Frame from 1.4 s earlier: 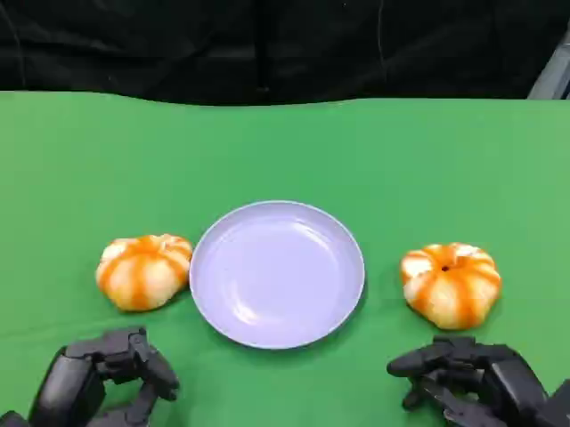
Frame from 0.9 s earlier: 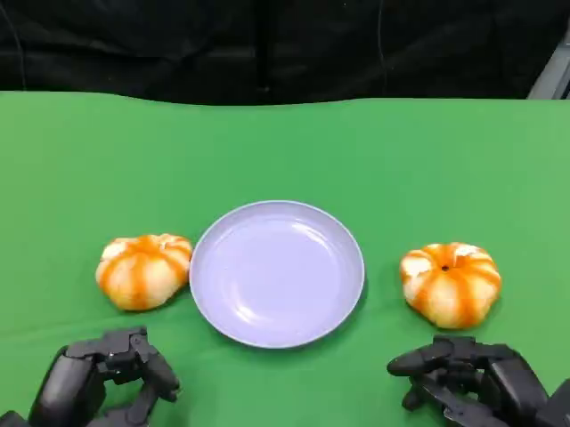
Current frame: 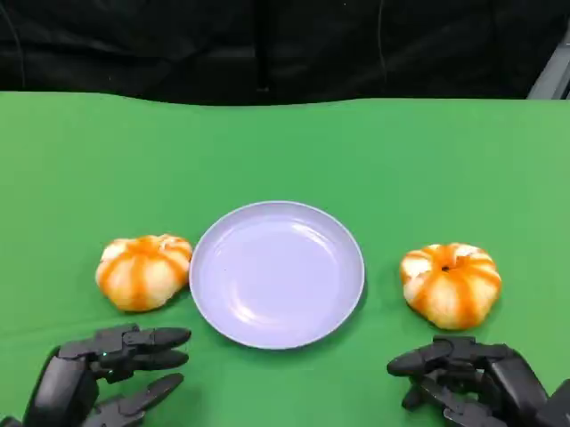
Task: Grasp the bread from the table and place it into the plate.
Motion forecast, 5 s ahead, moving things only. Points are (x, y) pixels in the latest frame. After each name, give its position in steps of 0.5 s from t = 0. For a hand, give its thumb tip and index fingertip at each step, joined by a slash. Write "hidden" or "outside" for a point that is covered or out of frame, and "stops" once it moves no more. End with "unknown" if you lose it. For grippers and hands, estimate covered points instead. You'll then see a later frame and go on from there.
left robot hand: (181, 377)/(189, 334) (172, 360)/(169, 298) (164, 343)/(148, 261) (156, 326)/(128, 224) (158, 329)/(150, 240) (162, 320)/(163, 242) (168, 306)/(167, 236) (164, 309)/(161, 241) (163, 316)/(159, 246) stops

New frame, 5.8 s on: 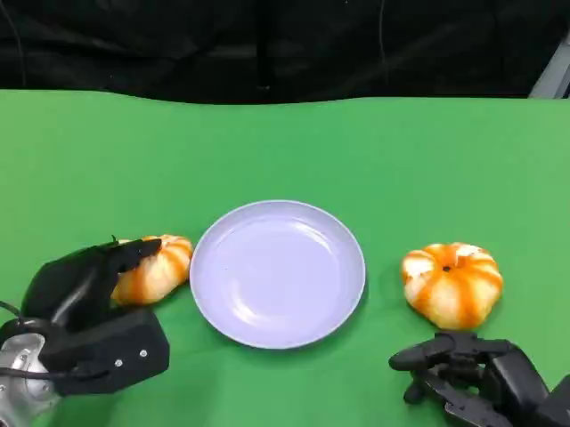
orange-striped bread bun: (146, 270) (145, 270) (144, 269) (143, 268) (134, 254) (141, 238) (169, 235) (187, 238) (247, 263) (256, 263) (265, 263)
left robot hand: (151, 310)/(160, 243) (148, 307)/(159, 245) (145, 304)/(158, 248) (142, 302)/(157, 250) (132, 289)/(144, 236) (138, 275)/(150, 221) (165, 274)/(178, 220) (181, 278)/(195, 225) (232, 300)/(256, 250) (240, 298)/(267, 250) (249, 295)/(277, 249)

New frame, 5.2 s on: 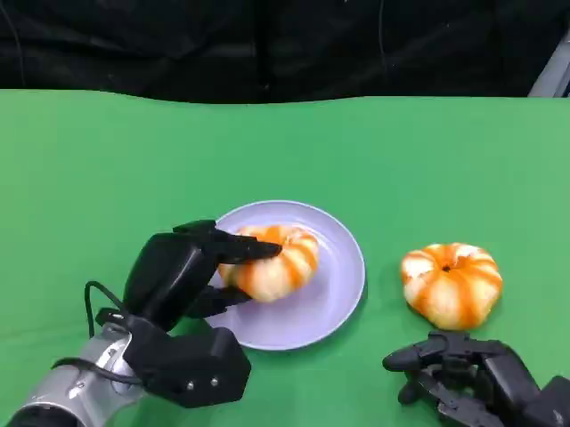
orange-striped bread bun: (269, 263) (265, 271) (266, 271) (271, 280) (275, 297) (276, 304) stops
left robot hand: (252, 294)/(281, 249) (248, 300)/(277, 255) (255, 305)/(277, 248) (262, 304)/(277, 233) (266, 298)/(276, 220) (260, 281)/(264, 191) (231, 273)/(232, 180) (188, 284)/(190, 196) (144, 300)/(147, 217) (125, 312)/(125, 235) (139, 328)/(129, 258)

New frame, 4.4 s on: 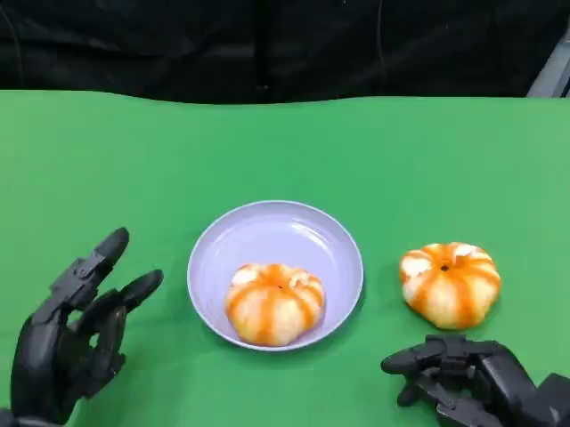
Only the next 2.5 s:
left robot hand: (122, 309)/(125, 230) (136, 325)/(129, 253) (149, 338)/(139, 273) (141, 350)/(166, 335) (152, 378)/(178, 374) (159, 394)/(185, 397)
right robot hand: (413, 378)/(382, 366) (415, 378)/(384, 366) (416, 377)/(385, 366) (417, 377)/(386, 365) (423, 379)/(391, 366) (427, 380)/(394, 366)

